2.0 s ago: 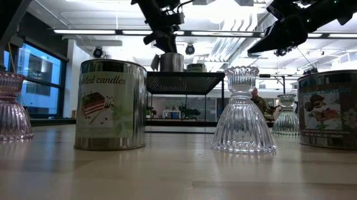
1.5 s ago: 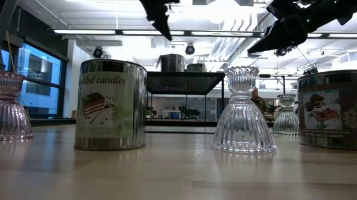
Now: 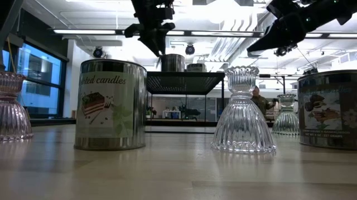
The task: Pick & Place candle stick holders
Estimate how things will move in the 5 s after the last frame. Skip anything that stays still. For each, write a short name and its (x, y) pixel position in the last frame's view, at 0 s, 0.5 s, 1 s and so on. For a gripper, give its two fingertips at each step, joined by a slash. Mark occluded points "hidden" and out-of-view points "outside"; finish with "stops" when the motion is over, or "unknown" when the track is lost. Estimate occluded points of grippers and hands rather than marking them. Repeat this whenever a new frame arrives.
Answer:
robot's left gripper: (163, 54)/(158, 55) (164, 58)/(161, 59) (162, 58)/(162, 58) (163, 57)/(163, 57) (170, 47)/(170, 47) (172, 53)/(172, 53) (169, 51)/(169, 51) (165, 56)/(167, 54) (167, 56)/(168, 55) (166, 62)/(167, 61) (164, 63)/(165, 62)

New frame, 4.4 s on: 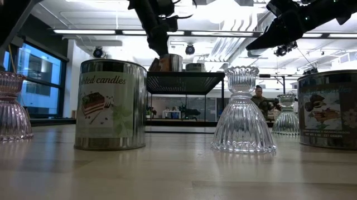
metal candle tin with orange label: (171, 66) (171, 66) (167, 66) (169, 68) (171, 70) (172, 72) stops
robot's left gripper: (166, 61)/(167, 60) (165, 63)/(166, 62) (164, 63)/(164, 63) (164, 64)/(164, 64) (161, 64)/(161, 64) (164, 64)/(164, 64) (163, 67)/(163, 67) stops

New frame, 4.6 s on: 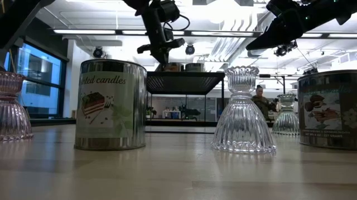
robot's left gripper: (165, 67)/(165, 67) (164, 67)/(164, 67) (162, 66)/(167, 66) (160, 56)/(165, 55) (149, 44)/(154, 44) (133, 43)/(136, 39) (117, 41)/(117, 36) (117, 36)/(117, 31) (117, 40)/(116, 35) (108, 37)/(106, 32) (104, 39)/(102, 34)
robot's right gripper: (247, 47)/(246, 48) (247, 48)/(246, 49) (247, 49)/(246, 50) (248, 51)/(247, 52) (250, 56)/(249, 56) (254, 54)/(254, 54) (261, 47)/(261, 48) (262, 46)/(261, 47) (262, 45)/(261, 45) (264, 40)/(262, 41) (265, 39)/(262, 40)

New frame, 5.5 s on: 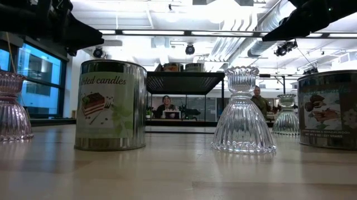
robot's left gripper: (104, 39)/(102, 34) (104, 39)/(102, 34) (103, 44)/(102, 39) (103, 44)/(102, 39) (103, 45)/(102, 40) (103, 44)/(101, 40) (103, 43)/(101, 39) (103, 43)/(101, 38) (103, 44)/(101, 38) (103, 43)/(100, 38) (102, 47)/(100, 42)
robot's right gripper: (264, 38)/(262, 39) (265, 41)/(263, 43) (265, 41)/(263, 43) (265, 41)/(263, 43) (266, 42)/(264, 43) (266, 42)/(264, 43) (271, 26)/(269, 30) (272, 14)/(270, 21) (316, 22)/(311, 32) (322, 58)/(315, 63) (345, 73)/(338, 77)

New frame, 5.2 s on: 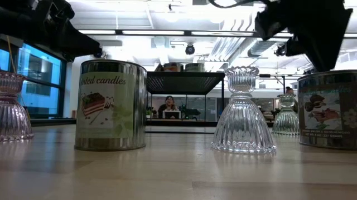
robot's right gripper: (333, 69)/(328, 73) (262, 39)/(262, 44) (257, 42)/(258, 47) (292, 50)/(291, 54) (316, 51)/(313, 55) (336, 41)/(319, 56) outside (327, 45)/(304, 54) (316, 54)/(295, 58) (310, 60)/(290, 64) (312, 66)/(302, 70)

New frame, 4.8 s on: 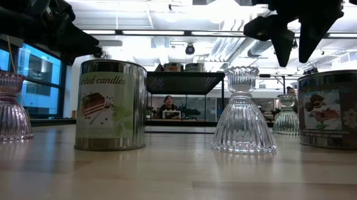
metal candle tin with brown label: (335, 110) (335, 110) (335, 110) (339, 110) (343, 110) (336, 110) (329, 109) (315, 86) (267, 53) (225, 52) (206, 62)
robot's right gripper: (305, 62)/(287, 66) (335, 68)/(326, 75) (329, 76)/(323, 79) (329, 82)/(320, 87) (342, 93)/(335, 96) (328, 97)/(327, 97) (323, 94)/(323, 94) (303, 69)/(303, 69) (259, 33)/(259, 33) (224, 39)/(224, 39) (202, 57)/(202, 57)

